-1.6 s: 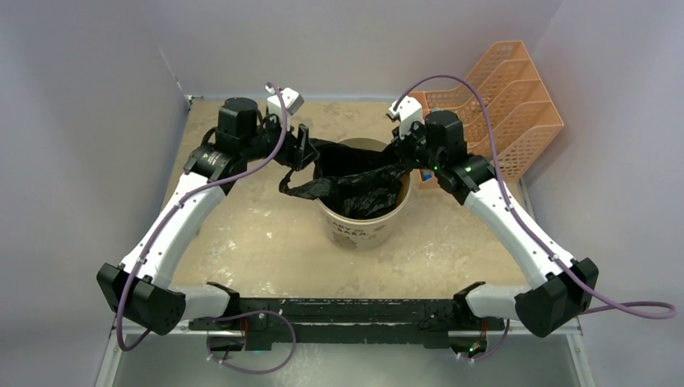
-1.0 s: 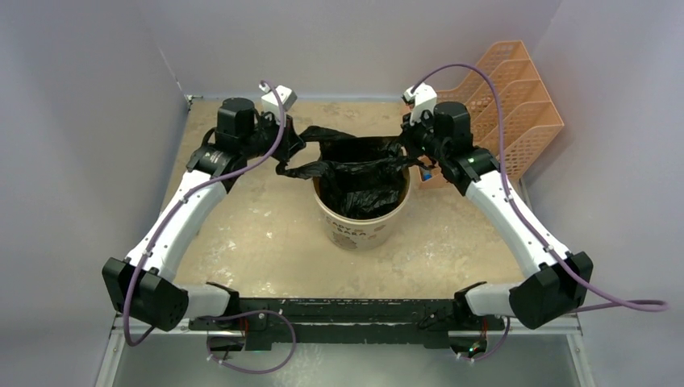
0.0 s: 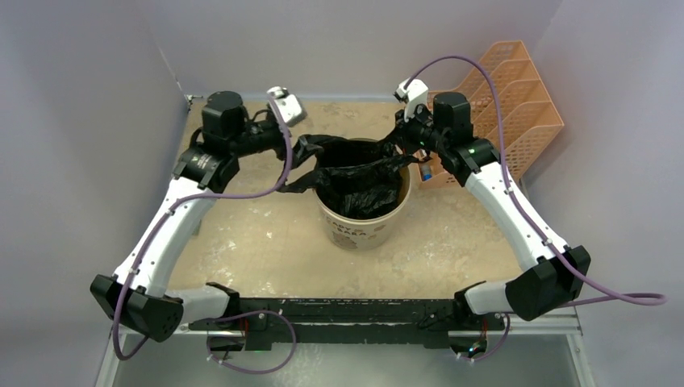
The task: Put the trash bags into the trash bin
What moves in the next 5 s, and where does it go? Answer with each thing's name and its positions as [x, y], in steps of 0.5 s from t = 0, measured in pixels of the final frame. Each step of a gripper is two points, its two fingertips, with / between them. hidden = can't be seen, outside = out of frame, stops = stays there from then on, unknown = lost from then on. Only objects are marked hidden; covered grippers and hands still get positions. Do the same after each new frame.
robot's left gripper: [307, 117]/[322, 147] [320, 126]/[326, 138] [326, 134]/[326, 135] [315, 134]/[315, 135] [304, 124]/[313, 134] [319, 126]/[325, 139] [319, 131]/[323, 140] [321, 134]/[323, 139] [324, 141]/[324, 142] [322, 165]/[324, 166] [299, 153]/[313, 160]
robot's right gripper: [390, 134]/[390, 134] [392, 132]/[392, 132] [394, 130]/[394, 130] [394, 135]/[394, 135] [392, 137]/[392, 137] [390, 137]/[390, 137] [390, 137]/[390, 137] [390, 136]/[390, 136] [392, 136]/[392, 136] [400, 141]/[408, 139] [419, 123]/[444, 122]

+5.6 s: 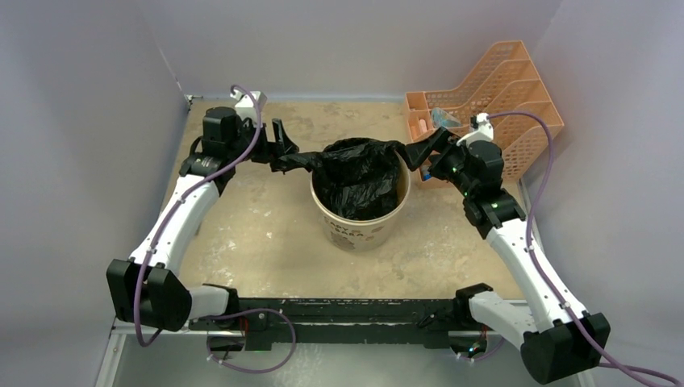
robot's left gripper: [273, 146]/[298, 148] [281, 158]/[303, 164] [280, 148]/[304, 151] [288, 152]/[310, 154] [272, 139]/[298, 137] [241, 155]/[268, 141] [261, 178]/[280, 162] [274, 190]/[280, 165] [265, 185]/[266, 161] [275, 188]/[277, 159] [282, 183]/[284, 157]
robot's right gripper: [409, 145]/[430, 155] [413, 142]/[427, 159] [410, 147]/[420, 166] [402, 157]/[404, 173] [409, 162]/[409, 162] [420, 172]/[420, 172] [426, 169]/[430, 175] [404, 161]/[406, 183] [419, 151]/[414, 174] [410, 149]/[407, 175] [409, 169]/[409, 169]

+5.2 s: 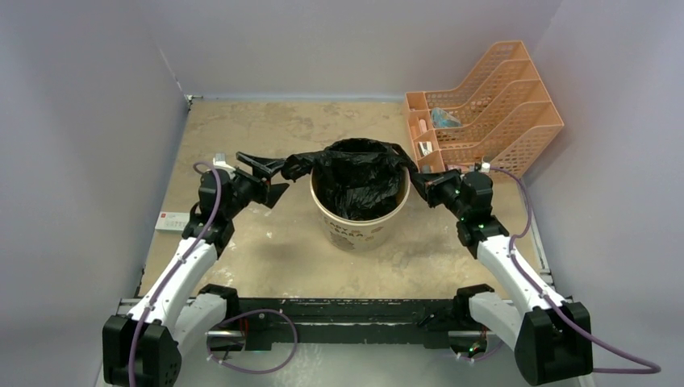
robot's left gripper: [287, 182]/[288, 160] [298, 189]/[295, 161] [305, 183]/[303, 167] [306, 185]/[306, 184] [311, 198]/[311, 198] [312, 196]/[312, 196] [310, 196]/[311, 195] [309, 197]/[310, 196] [309, 195]/[310, 194] [308, 190]/[309, 189] [307, 188]/[308, 186]
robot's right gripper: [410, 174]/[410, 174] [412, 179]/[412, 179] [416, 175]/[416, 175] [415, 182]/[415, 182] [426, 172]/[429, 178] [449, 142]/[464, 155] [373, 150]/[384, 142] [338, 164]/[348, 154] [343, 172]/[343, 172] [355, 219]/[355, 219] [357, 221]/[357, 221]

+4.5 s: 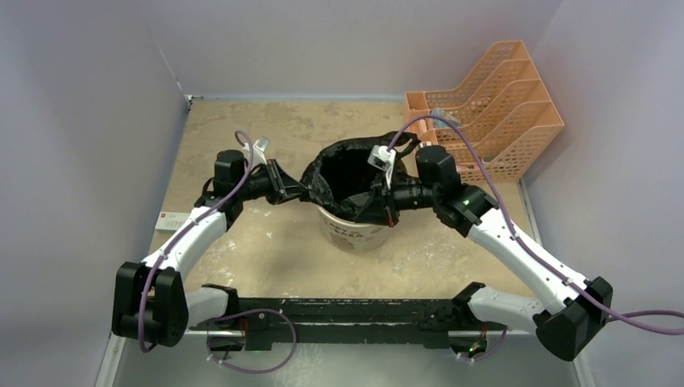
robot's left gripper: [308, 190]/[309, 189] [307, 188]/[308, 187] [306, 186]/[308, 185] [304, 189]/[307, 186] [298, 189]/[303, 185] [300, 190]/[303, 188] [301, 193]/[303, 192] [305, 198]/[305, 198] [304, 202]/[306, 202] [299, 210]/[305, 208] [297, 211]/[303, 209]
robot's right gripper: [355, 218]/[355, 218] [357, 221]/[357, 221] [358, 232]/[358, 231] [358, 239]/[361, 232] [356, 221]/[360, 211] [340, 205]/[345, 197] [330, 223]/[331, 219] [335, 237]/[341, 228] [344, 232]/[349, 217] [316, 233]/[324, 223] [321, 230]/[331, 219]

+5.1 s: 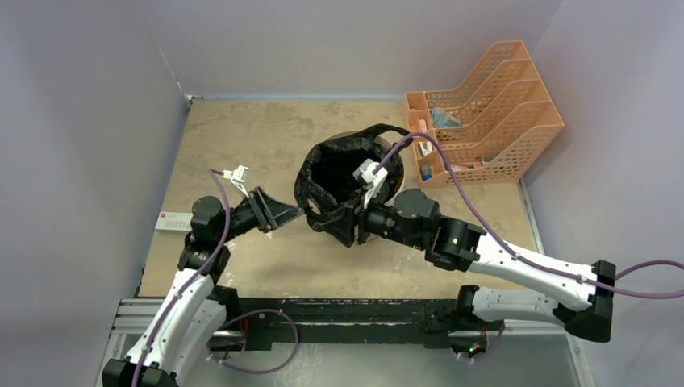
robot's right gripper: [322, 224]/[332, 213] [331, 237]/[342, 228] [328, 245]/[339, 234] [354, 190]/[378, 172] [396, 138]/[424, 142] [370, 150]/[400, 146] [386, 156]/[421, 156] [396, 169]/[418, 170] [413, 180]/[413, 180] [395, 196]/[396, 196] [412, 177]/[428, 182]

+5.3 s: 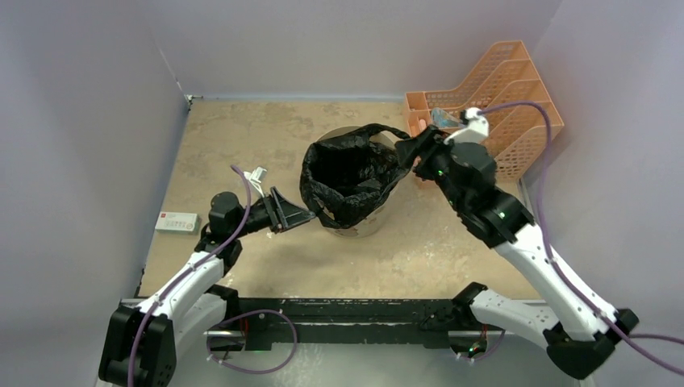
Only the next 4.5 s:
black trash bag: [349, 176] [350, 177] [351, 178] [349, 182] [347, 181] [345, 181] [339, 184] [332, 186] [332, 183] [329, 180]
beige trash bin: [355, 182] [355, 182] [354, 182] [352, 182] [352, 182] [350, 182] [344, 186] [336, 190] stops
robot's left gripper: [309, 217]/[314, 213] [308, 218]/[313, 216] [308, 219]/[314, 216] [301, 213]/[309, 210] [289, 209]/[300, 205] [287, 198]/[300, 199] [282, 189]/[297, 191] [275, 188]/[292, 188] [265, 184]/[284, 182] [262, 178]/[280, 174]
robot's right gripper: [399, 142]/[419, 149] [406, 167]/[407, 167] [404, 178]/[404, 178] [387, 201]/[395, 202] [416, 174]/[440, 182] [383, 151]/[409, 151] [373, 168]/[393, 163] [380, 180]/[385, 178] [391, 161]/[391, 161] [374, 182]/[377, 181]

